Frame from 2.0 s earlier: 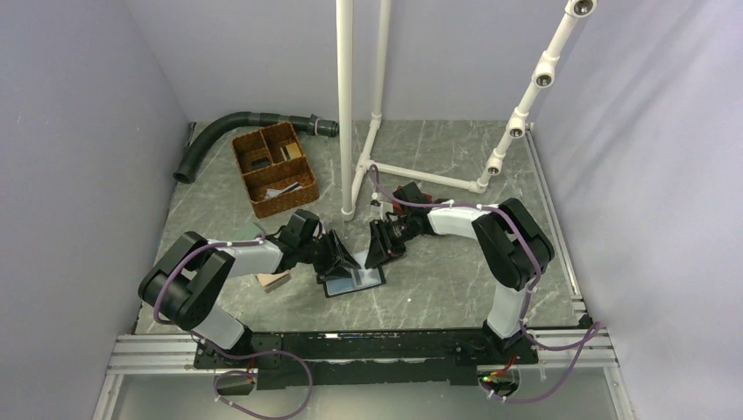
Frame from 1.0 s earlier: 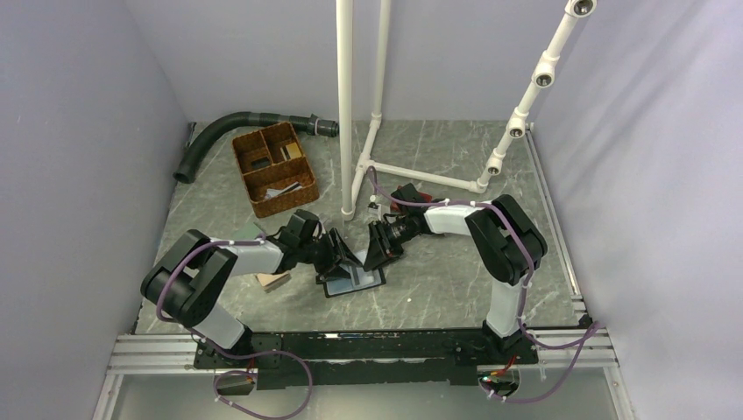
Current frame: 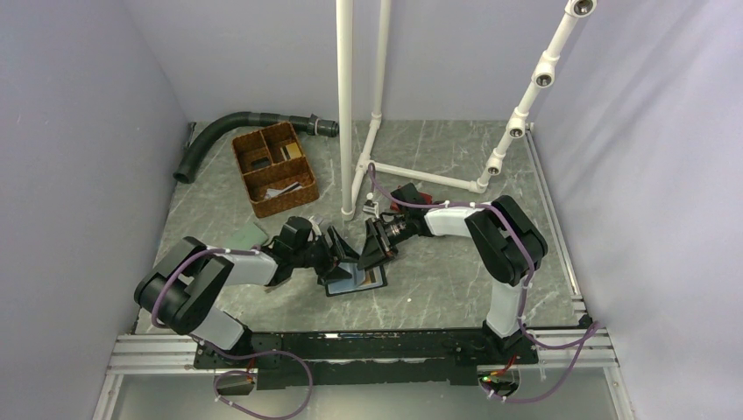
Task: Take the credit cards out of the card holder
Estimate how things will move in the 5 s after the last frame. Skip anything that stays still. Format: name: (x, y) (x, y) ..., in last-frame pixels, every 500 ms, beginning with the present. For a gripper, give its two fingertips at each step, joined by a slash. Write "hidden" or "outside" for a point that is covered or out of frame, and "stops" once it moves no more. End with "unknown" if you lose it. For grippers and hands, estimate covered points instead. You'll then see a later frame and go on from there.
black card holder: (354, 276) (354, 276) (354, 276) (354, 276) (352, 276) (352, 276) (352, 276) (353, 276) (353, 276) (351, 269) (354, 255)
silver credit card: (356, 270) (354, 270) (352, 270) (350, 271) (345, 272) (342, 274) (339, 276) (339, 276) (341, 273) (343, 265) (350, 251)
robot's left gripper: (351, 274)/(364, 260) (356, 269)/(362, 261) (356, 268)/(361, 261) (355, 268)/(360, 261) (351, 269)/(357, 261) (345, 269)/(349, 263) (339, 273)/(343, 267) (337, 275)/(340, 271) (339, 276)/(339, 276) (345, 263)/(345, 263) (353, 248)/(353, 248)
robot's right gripper: (357, 268)/(361, 270) (357, 269)/(361, 270) (360, 269)/(365, 270) (362, 269)/(367, 269) (365, 269)/(370, 268) (365, 266)/(371, 265) (365, 266)/(371, 264) (366, 266)/(373, 263) (366, 265)/(372, 263) (368, 258)/(371, 256) (367, 257)/(369, 256)

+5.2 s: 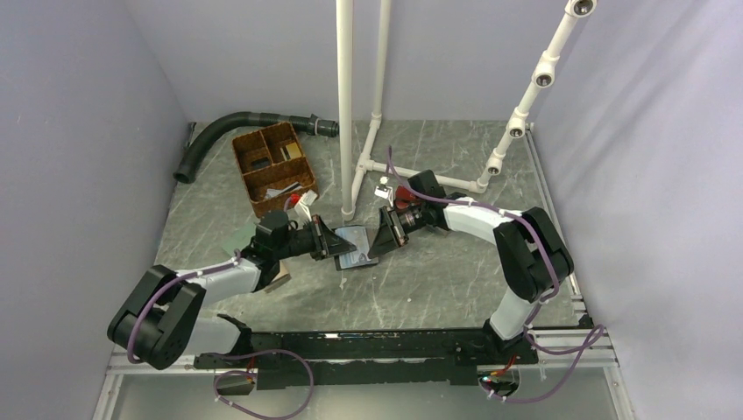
black card holder: (355, 248) (357, 249) (358, 251) (359, 253) (357, 257) (352, 262) (346, 267) stops
silver credit card: (354, 244) (356, 245) (356, 248) (356, 250) (360, 253) (367, 258) (373, 262) (374, 259) (374, 257) (373, 253) (371, 251)
robot's left gripper: (355, 247)/(355, 247) (357, 248)/(357, 248) (359, 247)/(359, 247) (357, 249)/(357, 249) (347, 258)/(347, 258) (336, 265)/(339, 261) (305, 260)/(326, 248) (311, 251)/(328, 237) (333, 252)/(348, 241) (343, 253)/(359, 245) (350, 252)/(366, 245)
robot's right gripper: (367, 256)/(370, 255) (370, 254)/(374, 253) (368, 251)/(370, 252) (369, 254)/(369, 254) (374, 263)/(374, 263) (380, 268)/(380, 268) (380, 269)/(380, 269) (382, 266)/(382, 265) (382, 262)/(382, 262) stops

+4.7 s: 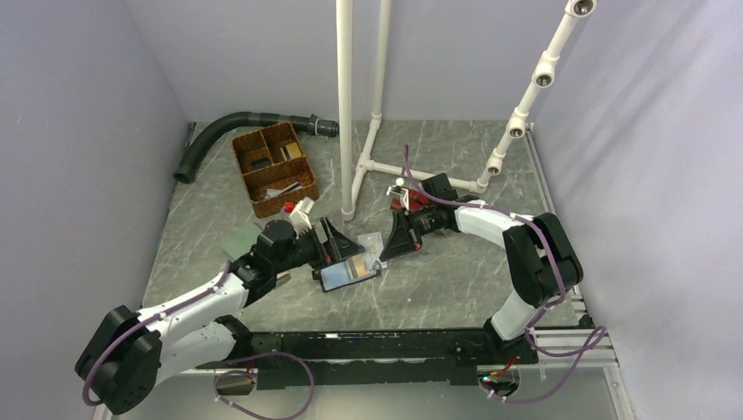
silver credit card: (371, 251) (371, 251) (367, 255) (362, 260) (330, 262) (314, 245) (300, 226) (288, 190) (275, 150) (274, 144) (273, 144)
robot's left gripper: (346, 256)/(363, 248) (354, 250)/(370, 243) (361, 246)/(369, 243) (363, 250)/(363, 250) (330, 248)/(330, 248) (309, 238)/(309, 238) (299, 218)/(299, 218) (280, 178)/(280, 178) (271, 142)/(271, 142) stops
robot's right gripper: (380, 258)/(380, 258) (379, 257)/(379, 257) (377, 259)/(377, 259) (377, 262)/(376, 259) (389, 273)/(387, 261) (397, 268)/(396, 254) (400, 268)/(399, 253) (403, 266)/(402, 250) (404, 262)/(402, 246) (403, 258)/(402, 244) (400, 231)/(400, 218)

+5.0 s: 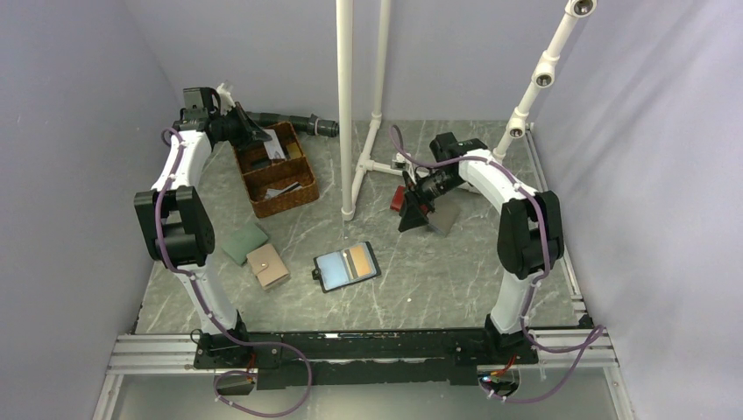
silver credit card: (273, 144) (271, 145) (269, 146) (250, 144) (255, 152) (268, 163) (280, 169) (289, 184) stops
robot's left gripper: (271, 138)/(271, 138) (268, 135)/(268, 135) (266, 141)/(266, 141) (248, 141)/(248, 141) (246, 136)/(246, 136) (266, 155)/(266, 155) (280, 162)/(280, 162) (259, 159)/(269, 156) (214, 186)/(235, 167) (226, 186)/(239, 167) (235, 167)/(246, 157)
robot's right gripper: (399, 229)/(400, 215) (398, 219)/(400, 203) (397, 213)/(400, 194) (394, 209)/(399, 191) (394, 209)/(399, 192) (393, 212)/(398, 195) (392, 210)/(398, 194) (396, 216)/(401, 198) (396, 224)/(397, 205) stops

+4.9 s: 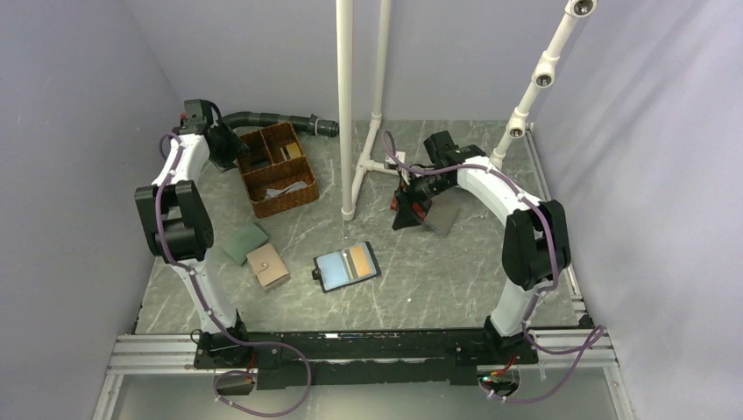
silver credit card: (291, 188) (292, 187) (299, 184) (307, 197) (302, 190) stops
brown wicker basket: (275, 169) (275, 169) (280, 172) (287, 181) (283, 174) stops
robot's left gripper: (236, 166)/(247, 155) (238, 168)/(241, 166) (249, 173)/(249, 173) (251, 177)/(251, 177) (246, 173)/(246, 173) (243, 178)/(248, 171) (224, 190)/(240, 165) (270, 222)/(289, 205) (294, 263)/(313, 249) (306, 274)/(326, 264) (311, 270)/(328, 265)
robot's right gripper: (393, 227)/(396, 211) (390, 218)/(392, 202) (393, 214)/(395, 199) (392, 210)/(395, 197) (392, 208)/(395, 195) (392, 209)/(395, 196) (397, 217)/(399, 202) (404, 238)/(405, 220) (408, 253)/(410, 234) (405, 262)/(408, 244) (402, 260)/(404, 243)

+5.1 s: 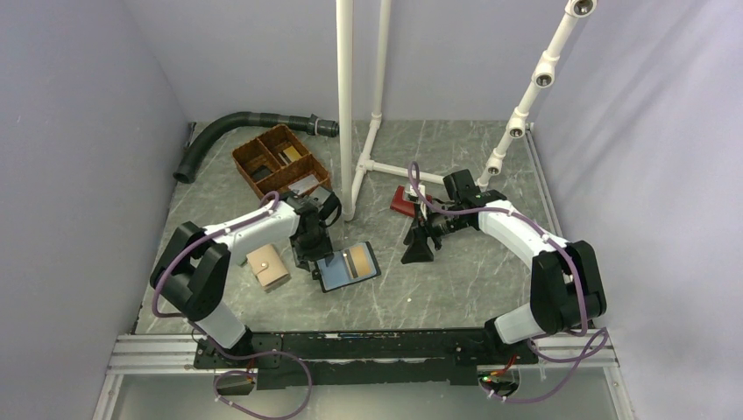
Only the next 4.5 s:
robot's left gripper: (310, 269)/(326, 264) (313, 270)/(321, 268) (316, 270)/(316, 270) (321, 269)/(321, 269) (328, 264)/(328, 264) (308, 266)/(328, 256) (260, 215)/(289, 198) (247, 206)/(278, 191) stops
robot's right gripper: (402, 260)/(404, 243) (398, 265)/(400, 248) (392, 264)/(396, 251) (387, 260)/(392, 251) (383, 260)/(388, 253) (394, 253)/(399, 238) (446, 213)/(464, 192) (471, 194)/(498, 181) stops

